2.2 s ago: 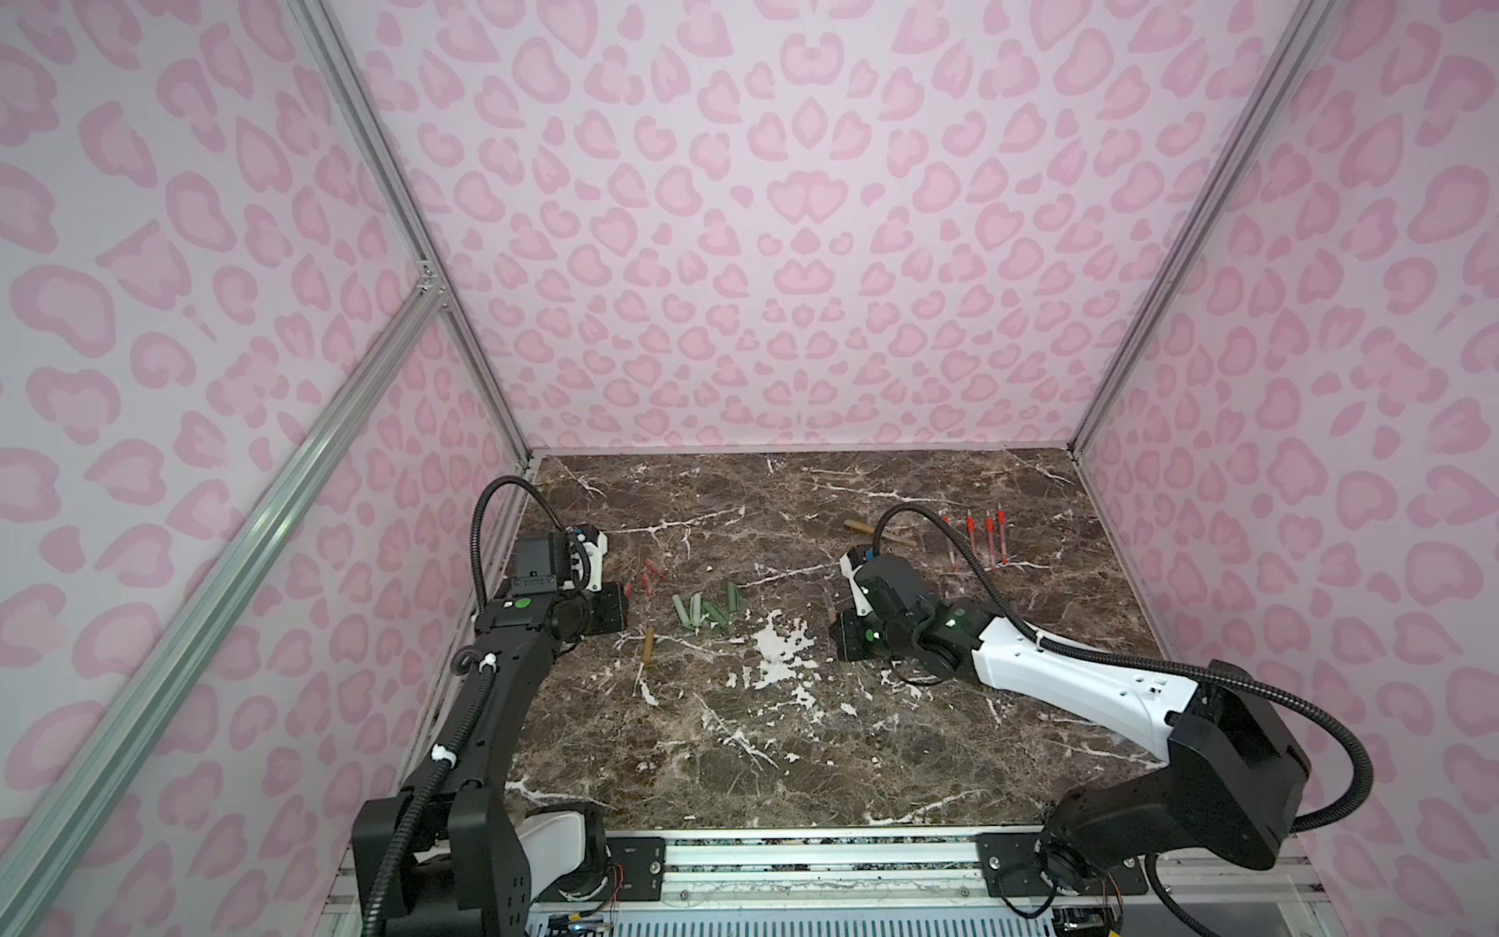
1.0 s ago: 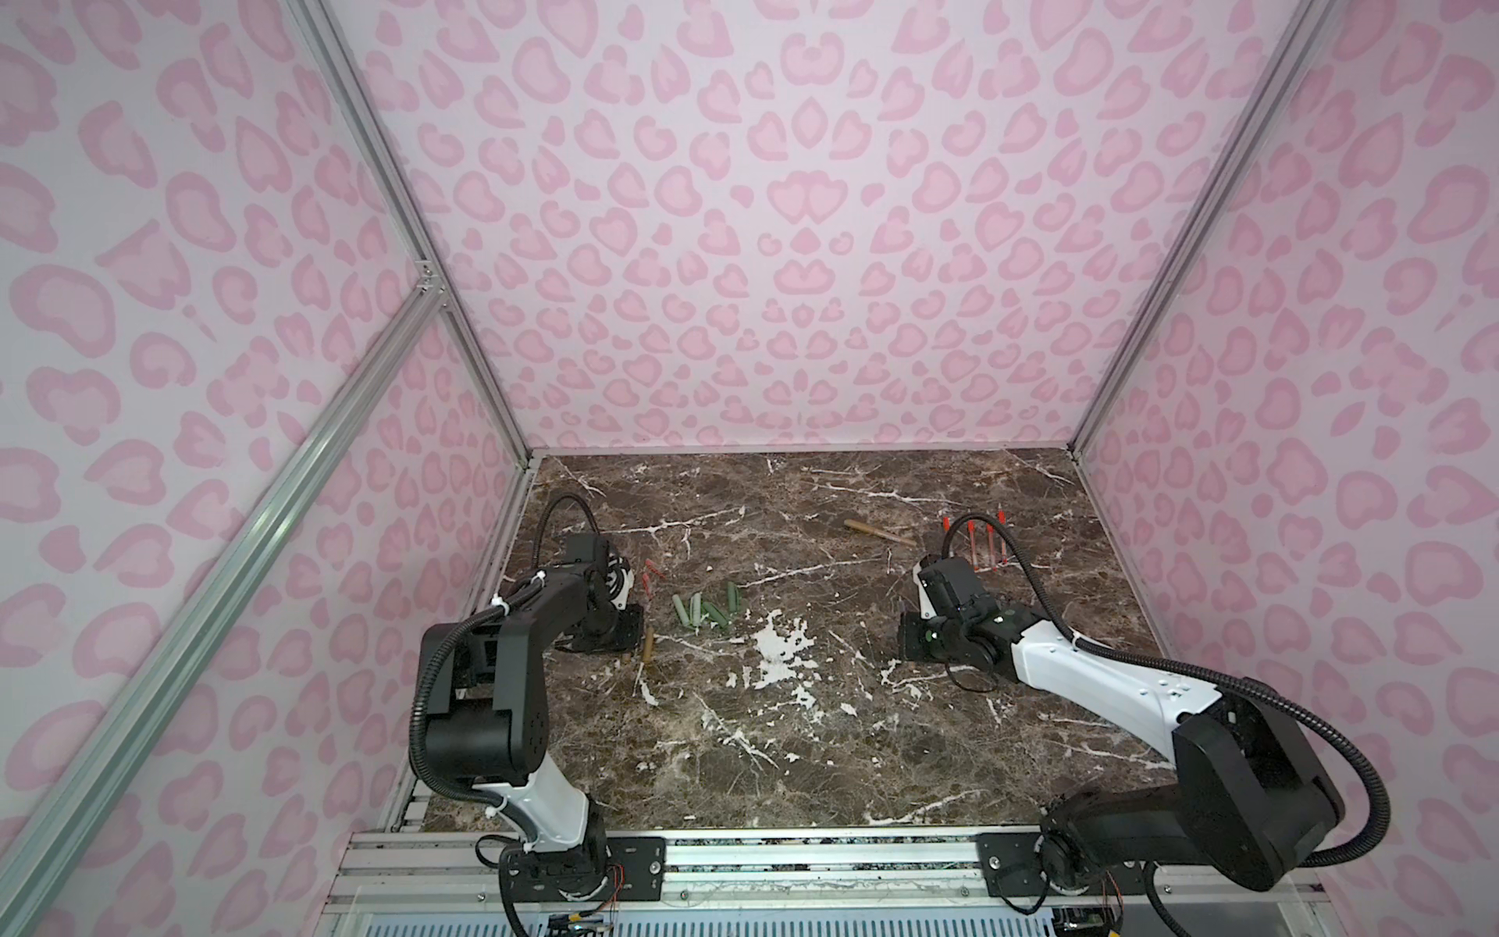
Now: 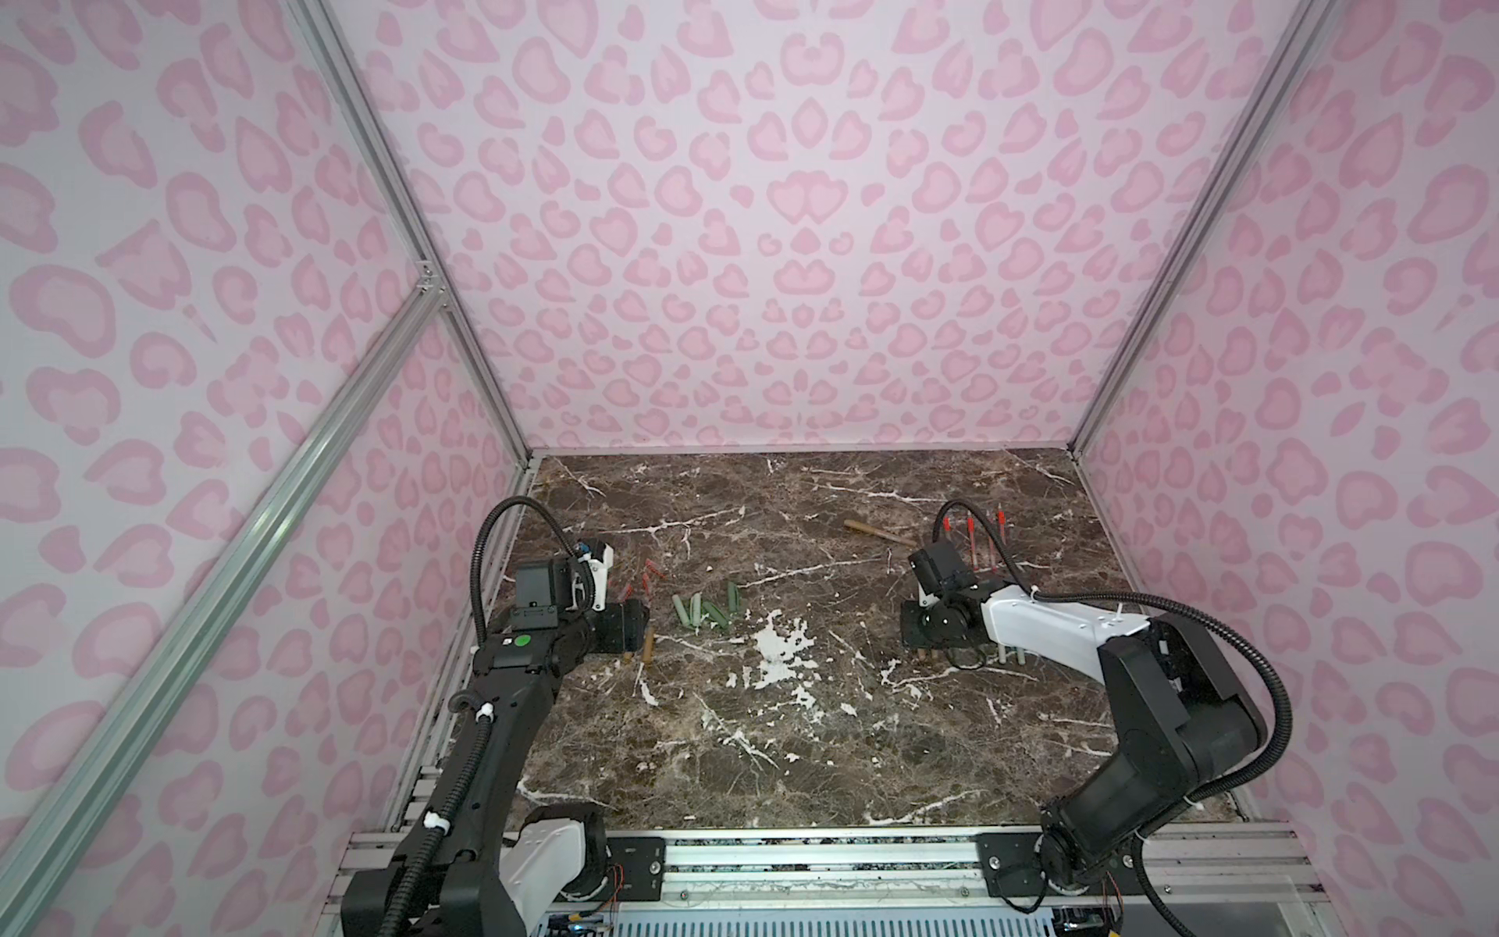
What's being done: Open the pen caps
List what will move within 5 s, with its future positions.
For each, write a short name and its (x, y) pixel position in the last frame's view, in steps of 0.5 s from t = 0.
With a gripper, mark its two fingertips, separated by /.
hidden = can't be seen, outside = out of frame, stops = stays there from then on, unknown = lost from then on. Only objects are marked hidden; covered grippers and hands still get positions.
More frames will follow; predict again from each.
orange-brown pen body: (881, 534) (881, 534) (881, 534) (881, 534) (881, 534) (877, 536) hidden (766, 588) (713, 605) (687, 609) (680, 607)
orange pen cap: (855, 525) (855, 525) (855, 525) (855, 525) (855, 525) (857, 521) hidden (754, 555) (700, 568) (673, 571) (668, 570)
robot's left gripper: (603, 611)/(648, 611) (603, 600)/(650, 599) (601, 598)/(649, 597) (592, 597)/(648, 596) (588, 598)/(645, 596) (587, 598)/(643, 595) (601, 594)/(655, 593) (642, 583)/(683, 583) (666, 581)/(689, 579) (673, 578)/(680, 577) (673, 576)/(676, 575)
robot's right gripper: (914, 632)/(918, 632) (911, 626)/(921, 627) (909, 587)/(932, 588) (888, 535)/(918, 529) (869, 542)/(895, 535) (874, 548)/(880, 546) (862, 564)/(864, 563) (785, 585)/(788, 584) (709, 614)/(711, 613) (684, 615)/(686, 615) (675, 620)/(684, 617)

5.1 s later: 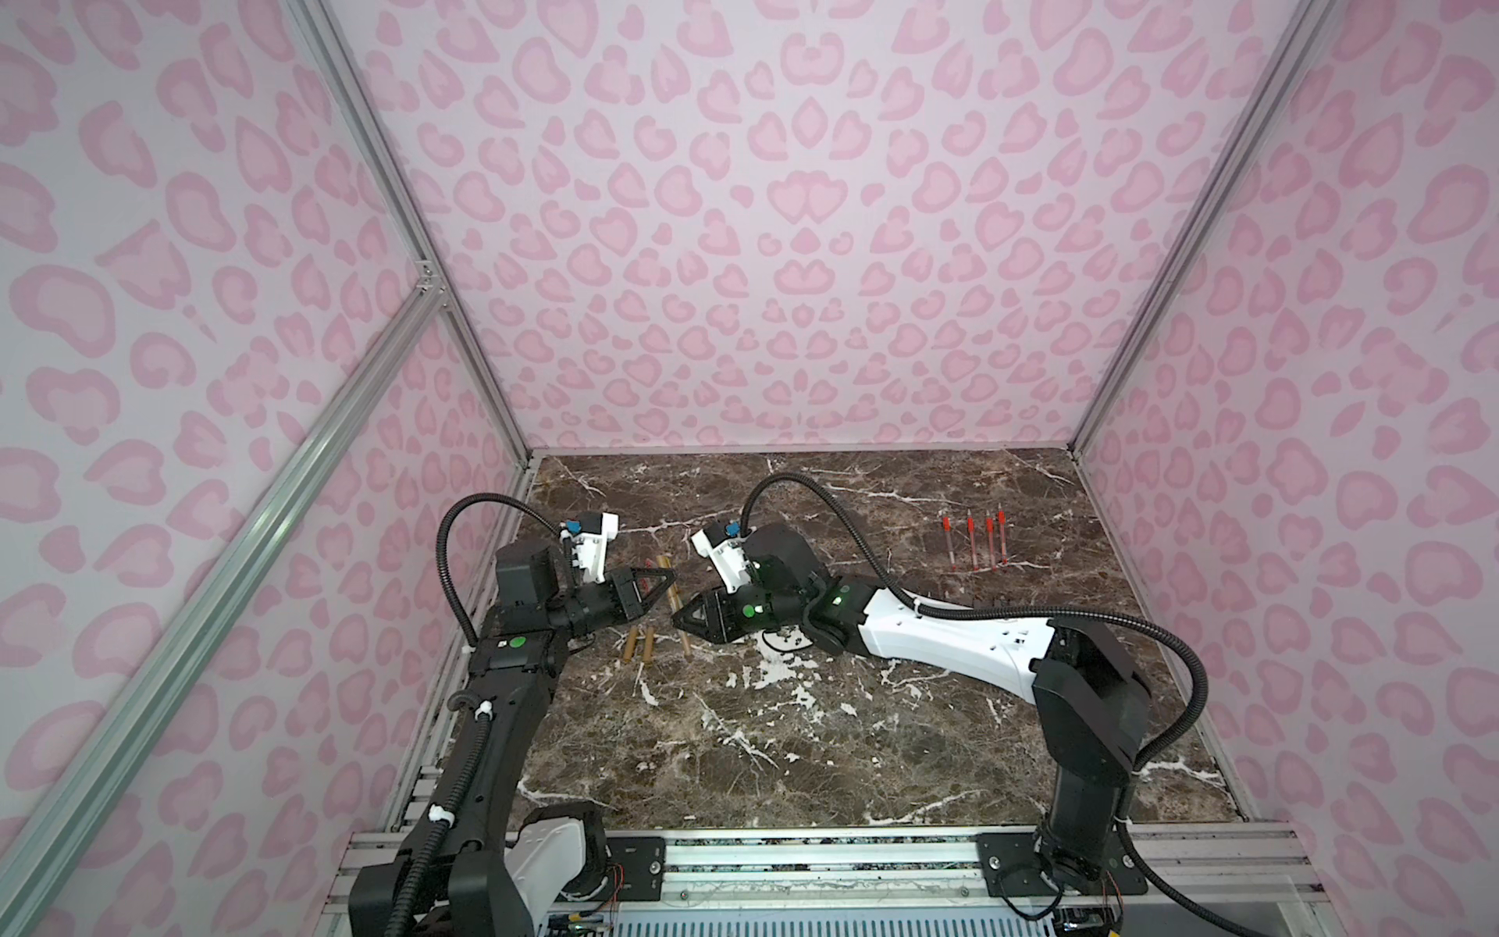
orange-brown pen body: (679, 607) (675, 607) (670, 609) hidden hidden hidden hidden hidden hidden (897, 630) (897, 630)
orange pen cap: (668, 569) (663, 569) (650, 565) (635, 558) hidden hidden hidden hidden hidden (618, 642) (618, 642)
robot's left gripper: (672, 576)/(675, 575) (669, 575)/(672, 574) (670, 574)/(672, 573) (640, 551)/(643, 550) (602, 584)/(607, 583) (596, 627)/(600, 626) (608, 638)/(613, 637) (600, 634)/(616, 633) (582, 616)/(618, 615) (566, 590)/(625, 588) (567, 569)/(625, 567)
robot's right gripper: (671, 621)/(681, 617) (670, 625)/(673, 624) (668, 625)/(671, 624) (719, 689)/(723, 687) (783, 649)/(787, 648) (860, 638)/(864, 638) (892, 633)/(897, 633) (894, 621)/(899, 622) (896, 628)/(902, 628) (895, 631)/(909, 633) (905, 579)/(938, 582)

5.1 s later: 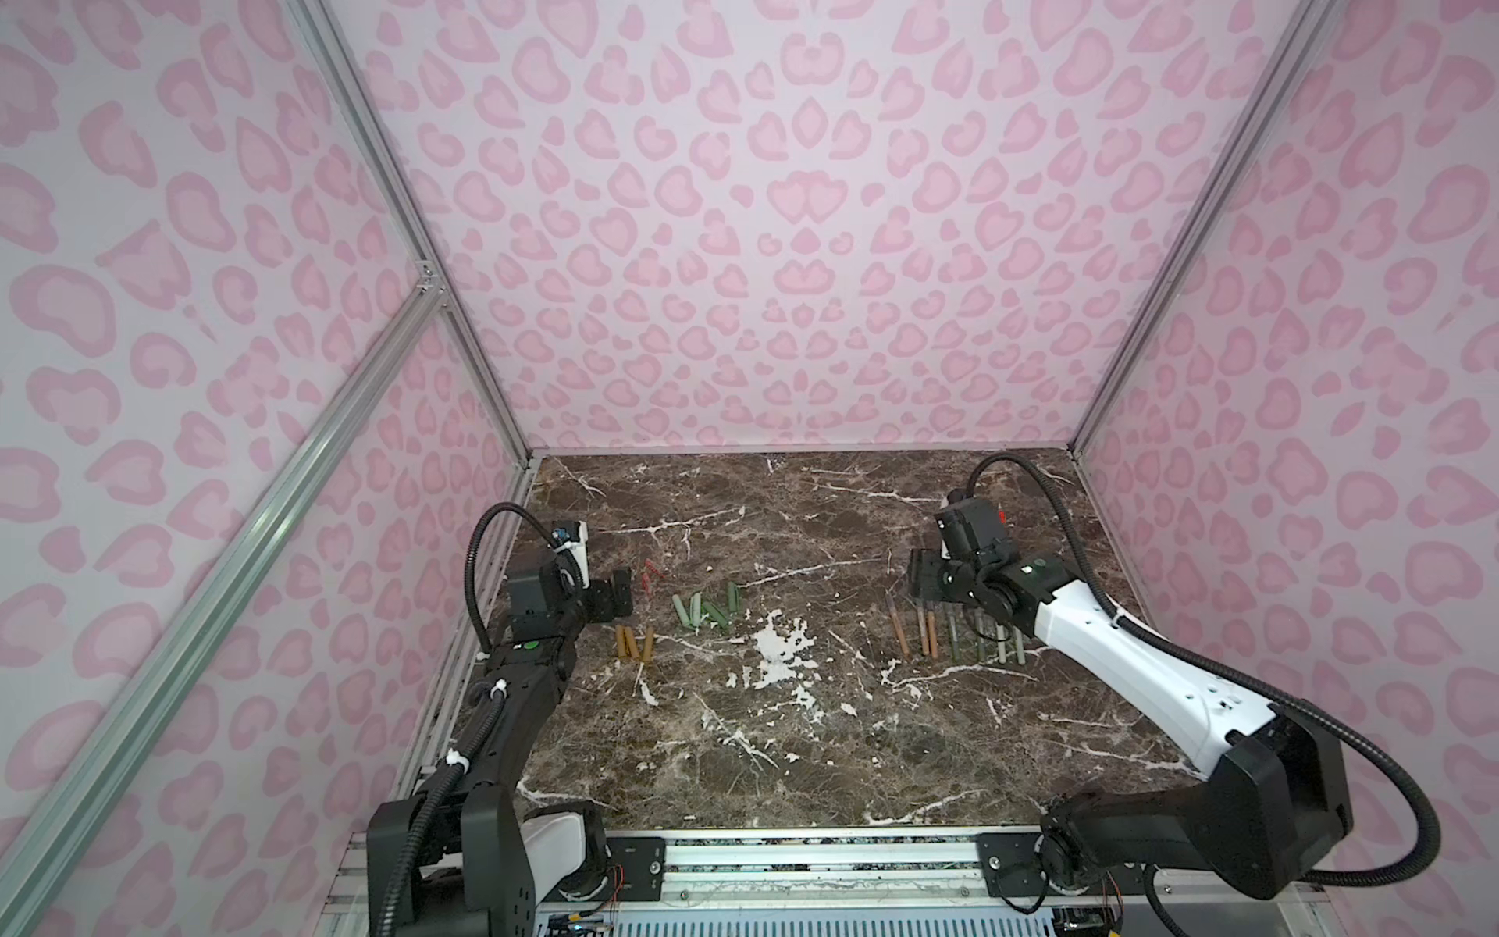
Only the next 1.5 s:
robot's right gripper: (911, 570)/(954, 574) (984, 568)/(1048, 576) (1011, 581)/(1072, 592) (999, 574)/(1057, 583)

